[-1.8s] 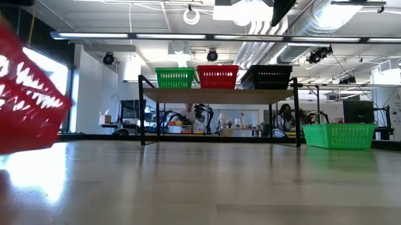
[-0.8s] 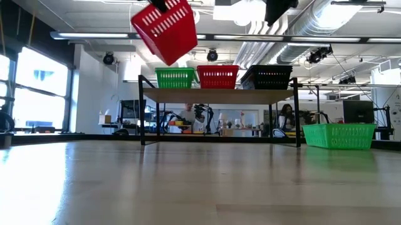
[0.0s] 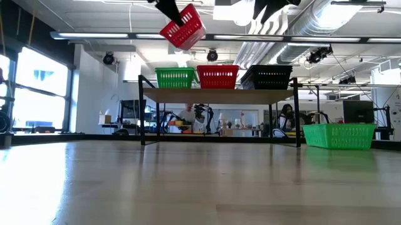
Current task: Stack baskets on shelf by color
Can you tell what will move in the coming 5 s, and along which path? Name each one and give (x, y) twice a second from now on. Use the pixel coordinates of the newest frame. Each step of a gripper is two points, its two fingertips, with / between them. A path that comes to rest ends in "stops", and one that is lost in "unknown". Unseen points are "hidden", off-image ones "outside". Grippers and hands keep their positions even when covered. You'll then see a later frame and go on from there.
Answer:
red plastic basket: (183, 27) (173, 31) (168, 22) (169, 23) (171, 20) (172, 16) (174, 13) (176, 11) (183, 22) (199, 24) (214, 32)
left gripper: (180, 26)/(183, 24) (169, 31)/(171, 29) (157, 24)/(160, 22) (157, 26)/(159, 25) (157, 22)/(159, 21) (157, 17)/(159, 16) (157, 15)/(160, 13) (158, 17)/(163, 13) (159, 12)/(168, 3) (158, 13)/(165, 4) (157, 25)/(162, 17)
right gripper: (253, 19)/(262, 22) (234, 11)/(241, 0) (209, 10)/(217, 0) (198, 5)/(206, 0) (195, 9)/(200, 1) (195, 14)/(194, 2) (195, 18)/(191, 6) (194, 19)/(193, 16) (203, 25)/(201, 22) (218, 29)/(216, 26) (233, 36)/(232, 33)

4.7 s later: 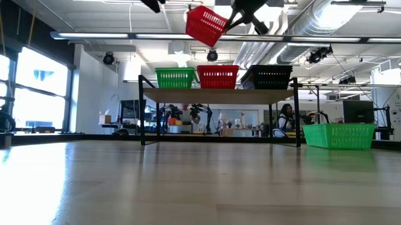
red plastic basket: (206, 26) (221, 39) (215, 30) (219, 46) (220, 58) (222, 62) (222, 73) stops
left gripper: (157, 13)/(164, 4) (156, 35)/(161, 28) (151, 44)/(155, 39) (149, 52)/(153, 47) (152, 52)/(155, 49) (153, 52)/(156, 49) (157, 51)/(159, 47) (155, 49)/(157, 45) (152, 45)/(155, 42) stops
right gripper: (225, 31)/(224, 28) (240, 40)/(239, 37) (234, 36)/(232, 34) (238, 48)/(237, 44) (240, 57)/(238, 53) (241, 58)/(238, 55) (241, 58)/(235, 54) (259, 46)/(254, 41) (292, 53)/(285, 51) (324, 65)/(316, 65) (336, 91)/(326, 91)

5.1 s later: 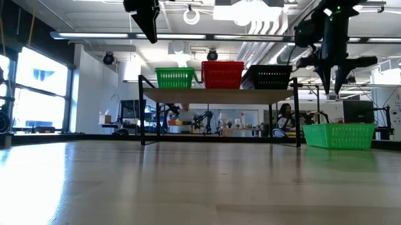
green plastic basket: (339, 136) (339, 136) (339, 136) (339, 136) (332, 120) (321, 90) (298, 50) (274, 26) (242, 17) (212, 18) (196, 17)
left gripper: (154, 44)/(157, 41) (154, 44)/(157, 41) (154, 44)/(157, 41) (154, 44)/(158, 41) (155, 43)/(159, 41) (156, 43)/(160, 40) (165, 36)/(168, 34) (185, 14)/(188, 12) outside outside (186, 6)/(189, 1)
right gripper: (337, 94)/(327, 94) (354, 111)/(344, 112) (362, 117)/(348, 119) (363, 128)/(358, 128) (353, 110)/(350, 111) (338, 78)/(335, 80) (317, 42)/(314, 43) (291, 20)/(288, 21) (259, 12)/(257, 11) (231, 15)/(228, 14) (217, 11)/(214, 10)

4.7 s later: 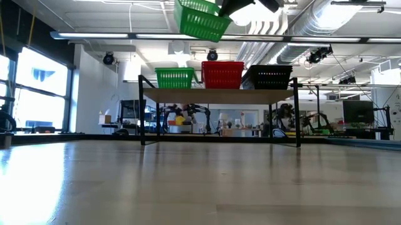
green plastic basket: (202, 19) (193, 15) (192, 13) (185, 19) (179, 21) (179, 23) (181, 37) (180, 56) (179, 66) (177, 71) (175, 71)
left gripper: outside (186, 6)/(189, 1) (185, 11)/(187, 7) (175, 14)/(178, 11) (168, 13)/(171, 11) (169, 14)/(172, 12) (172, 28)/(174, 26) (170, 49)/(172, 47) (170, 59)/(173, 57) (169, 64)/(172, 62) (167, 63)/(170, 61)
right gripper: (221, 16)/(219, 15) (214, 8)/(211, 6) (212, 2)/(209, 1) (212, 7)/(206, 2) (212, 10)/(204, 2) outside outside outside (235, 4)/(236, 0) stops

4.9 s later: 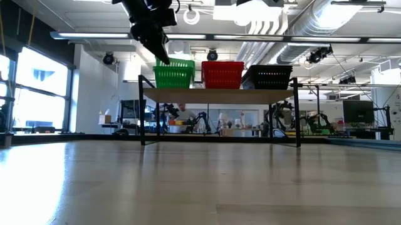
left gripper: (167, 64)/(170, 63) (167, 56)/(169, 54) (166, 47)/(169, 45) (166, 39)/(169, 37) (159, 27)/(158, 18) (136, 32)/(136, 22) (113, 34)/(112, 21) (111, 48)/(108, 35) (109, 62)/(105, 48) (107, 70)/(104, 57) (107, 71)/(103, 58)
right gripper: (236, 5)/(237, 0) (237, 5)/(237, 0) (237, 5)/(238, 0) (238, 5)/(239, 0) (258, 4)/(259, 0) outside outside outside (308, 26)/(310, 14) (310, 47)/(312, 34) (309, 70)/(313, 58)

